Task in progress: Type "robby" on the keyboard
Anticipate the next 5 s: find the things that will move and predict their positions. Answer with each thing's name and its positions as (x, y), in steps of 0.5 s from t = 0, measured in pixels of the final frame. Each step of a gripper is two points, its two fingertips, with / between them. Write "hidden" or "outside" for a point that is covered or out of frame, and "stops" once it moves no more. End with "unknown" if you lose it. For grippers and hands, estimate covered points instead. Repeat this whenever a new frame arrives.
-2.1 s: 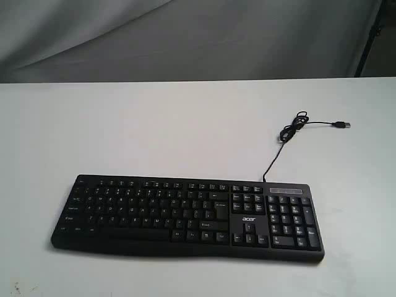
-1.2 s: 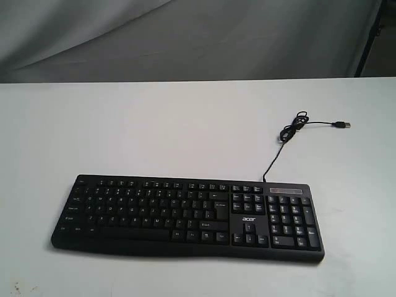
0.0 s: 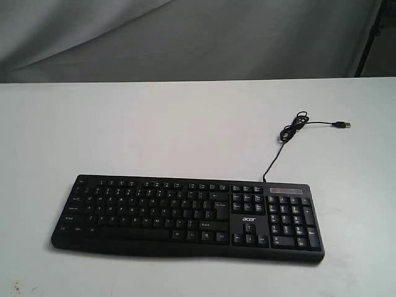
robot's right gripper: outside (290, 49)/(290, 49) (221, 97)/(221, 97) (142, 164)/(142, 164) (110, 168)/(110, 168) (128, 148)/(128, 148) (108, 142)/(108, 142) (105, 190)/(105, 190) (105, 185)/(105, 185) (110, 184)/(110, 184) (115, 194)/(115, 194)

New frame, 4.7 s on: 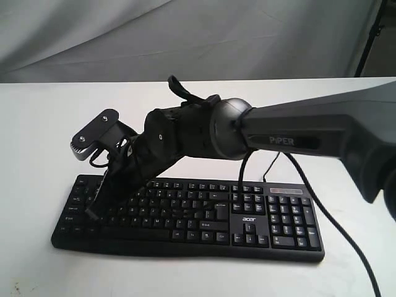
robot's right gripper: (111, 185)/(111, 185) (115, 194)/(115, 194) (115, 192)/(115, 192) (117, 195)/(117, 195) (108, 172)/(108, 172) (147, 177)/(147, 177) (169, 186)/(169, 186) (168, 185)/(168, 185) (174, 187)/(174, 187) (173, 190)/(173, 190) (171, 188)/(171, 188)

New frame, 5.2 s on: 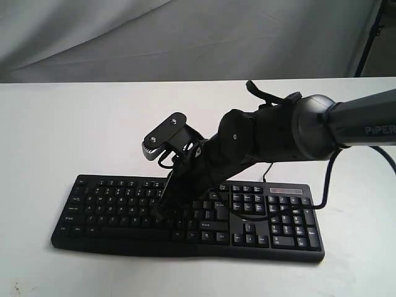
robot's right gripper: (170, 188)/(170, 188) (169, 197)/(169, 197) (169, 195)/(169, 195) (147, 195)/(147, 195) (127, 206)/(127, 206) (124, 218)/(124, 218) (124, 213)/(124, 213) (125, 212)/(125, 212) (126, 212)/(126, 212) (129, 216)/(129, 216) (125, 208)/(125, 208)

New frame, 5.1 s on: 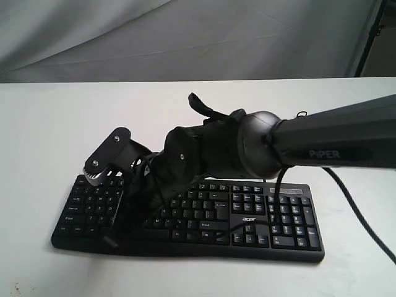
robot's right gripper: (124, 204)/(124, 204) (130, 218)/(130, 218) (120, 195)/(120, 195) (134, 186)/(134, 186) (133, 193)/(133, 193) (134, 192)/(134, 192) (135, 191)/(135, 191) (137, 196)/(137, 196) (127, 168)/(127, 168) (198, 63)/(198, 63) outside

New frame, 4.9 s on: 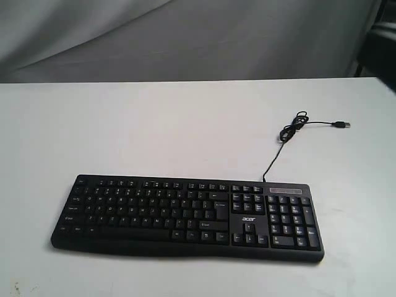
robot's right gripper: (380, 35)/(380, 35) outside outside outside outside outside outside outside outside stops

